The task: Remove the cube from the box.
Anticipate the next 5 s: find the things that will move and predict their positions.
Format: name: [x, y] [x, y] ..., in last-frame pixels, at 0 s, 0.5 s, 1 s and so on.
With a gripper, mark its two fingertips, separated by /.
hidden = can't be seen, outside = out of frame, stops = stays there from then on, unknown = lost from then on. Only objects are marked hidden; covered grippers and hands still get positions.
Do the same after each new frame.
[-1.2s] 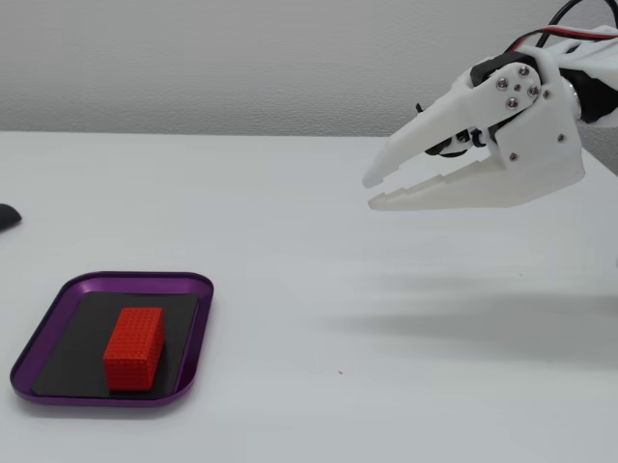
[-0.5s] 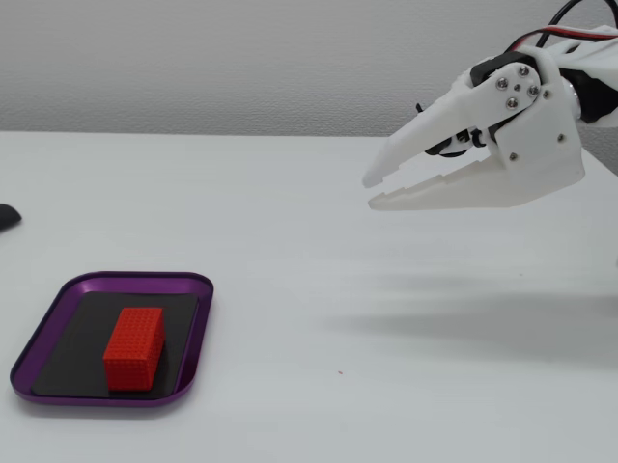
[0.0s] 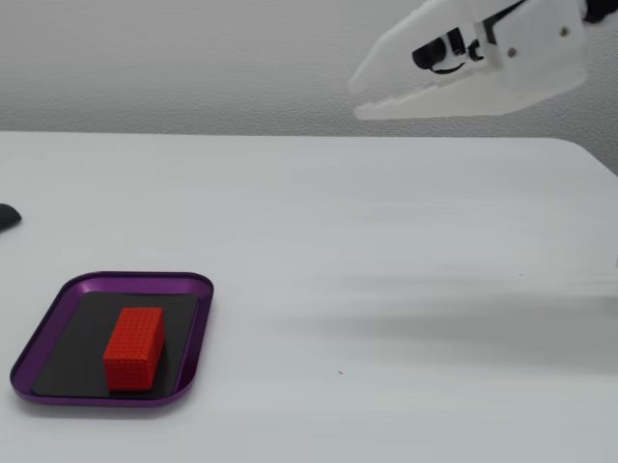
red block: [134, 349] [134, 349] [134, 349] [134, 349] [148, 347] [155, 329] [120, 236] [187, 140] [303, 262] [321, 287] [288, 302]
white robot gripper: [351, 90]/[355, 114] [196, 200]/[229, 217] [76, 262]/[196, 298] [73, 304]/[192, 335] [101, 330]/[191, 350] [124, 333]/[181, 342] [89, 235]/[146, 256] [153, 134]/[211, 165] [274, 257]/[322, 275] [293, 282]/[339, 298] [279, 273]/[332, 299]

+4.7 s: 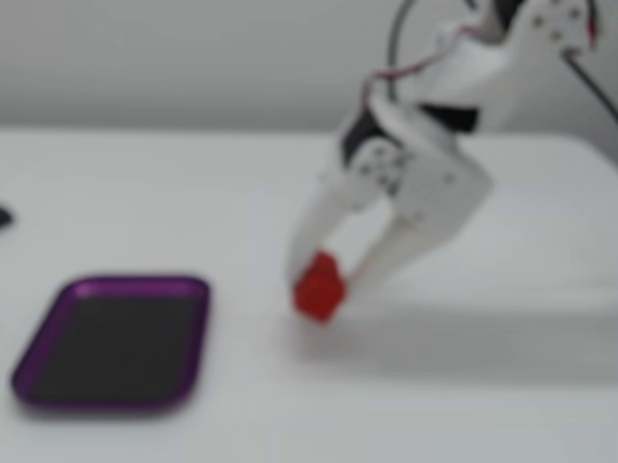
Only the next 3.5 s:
red block: [320, 288] [267, 311] [230, 326] stops
white robot gripper: [292, 283]/[337, 298] [270, 266]/[329, 299] [257, 200]/[322, 238] [307, 180]/[355, 231] [354, 170]/[381, 221] [373, 188]/[378, 207] stops

